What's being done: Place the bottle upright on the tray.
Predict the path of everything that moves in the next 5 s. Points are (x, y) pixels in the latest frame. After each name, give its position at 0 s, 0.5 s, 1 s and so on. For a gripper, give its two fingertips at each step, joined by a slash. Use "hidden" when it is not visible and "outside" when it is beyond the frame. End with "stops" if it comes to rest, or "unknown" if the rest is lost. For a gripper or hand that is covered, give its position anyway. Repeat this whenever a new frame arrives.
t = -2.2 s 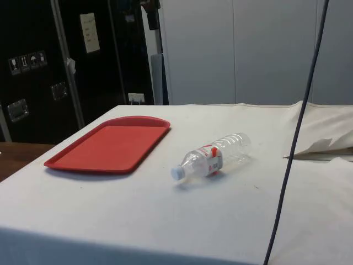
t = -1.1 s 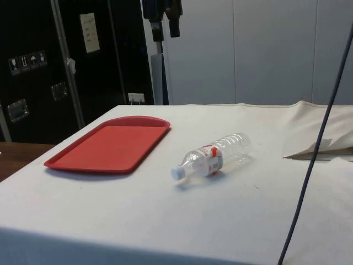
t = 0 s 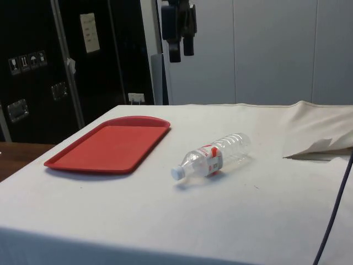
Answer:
black two-finger gripper: (175, 61)/(189, 55) (182, 78)/(194, 70) (188, 92)/(196, 82) (193, 105)/(198, 94) (198, 118)/(200, 105) (203, 128)/(204, 114) (208, 136)/(207, 121) (212, 140)/(210, 125) (215, 143)/(212, 129) (218, 147)/(215, 132) (219, 149)/(216, 134)

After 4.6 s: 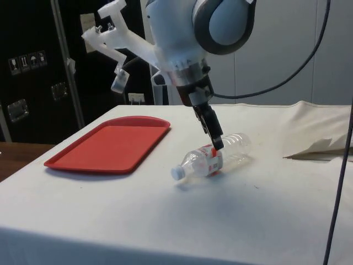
black two-finger gripper: (219, 148)/(216, 133) (220, 149)/(216, 134) (217, 153)/(214, 138) (217, 154)/(213, 139) (218, 152)/(214, 138) (218, 156)/(214, 141) (218, 161)/(214, 146) (220, 161)/(215, 146) (223, 158)/(216, 144) (223, 161)/(216, 148) (222, 164)/(215, 151)

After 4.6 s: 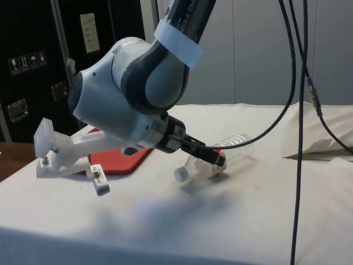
black two-finger gripper: (222, 162)/(216, 149) (222, 164)/(215, 151) (222, 166)/(215, 153) (222, 168)/(214, 155) (223, 167)/(214, 155) (224, 166)/(215, 154) (224, 167)/(215, 156) (221, 172)/(212, 160) (221, 172)/(212, 160) (215, 168)/(209, 161) (213, 167)/(208, 159)

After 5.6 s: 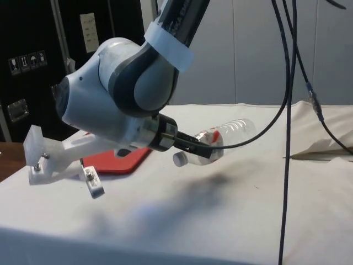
clear plastic bottle: (217, 142) (215, 134) (211, 125) (207, 120) (202, 116) (196, 113) (190, 110) (184, 109) (178, 112) (171, 113) (164, 115)
black two-finger gripper: (210, 153)/(205, 146) (207, 144)/(202, 137) (204, 134)/(199, 128) (199, 128)/(196, 121) (195, 122)/(191, 116) (189, 118)/(186, 112) (182, 113)/(180, 108) (176, 112)/(174, 107) (171, 113)/(169, 108) (164, 115)/(163, 109) (157, 116)/(157, 110)

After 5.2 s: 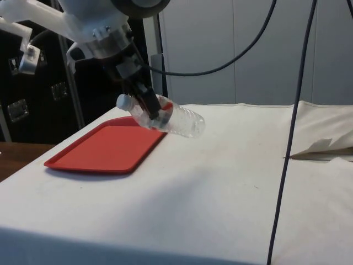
clear plastic bottle: (162, 116) (157, 117) (151, 116) (145, 113) (139, 109) (133, 105) (127, 101) (118, 97) (112, 95) (106, 92) (100, 90)
black two-finger gripper: (154, 116)/(155, 110) (150, 116)/(150, 111) (144, 114)/(146, 109) (138, 110)/(140, 105) (131, 105)/(135, 101) (126, 101)/(130, 96) (120, 96)/(125, 92) (111, 91)/(117, 88) (105, 88)/(111, 85) (99, 85)/(106, 82) (94, 82)/(101, 79)

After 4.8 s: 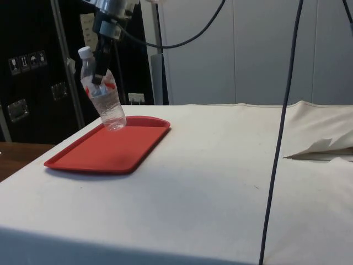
clear plastic bottle: (103, 91) (100, 91) (102, 93) (105, 94) (109, 97) (112, 99) (112, 99) (112, 100) (110, 104) (108, 107) (108, 107)
black two-finger gripper: (96, 83)/(103, 81) (94, 83)/(101, 80) (97, 85)/(104, 82) (100, 87)/(107, 84) (104, 89)/(110, 86) (108, 92)/(114, 89) (108, 92)/(114, 89) (108, 93)/(114, 90) (106, 97)/(112, 94) (104, 99)/(110, 96) (103, 99)/(110, 97)

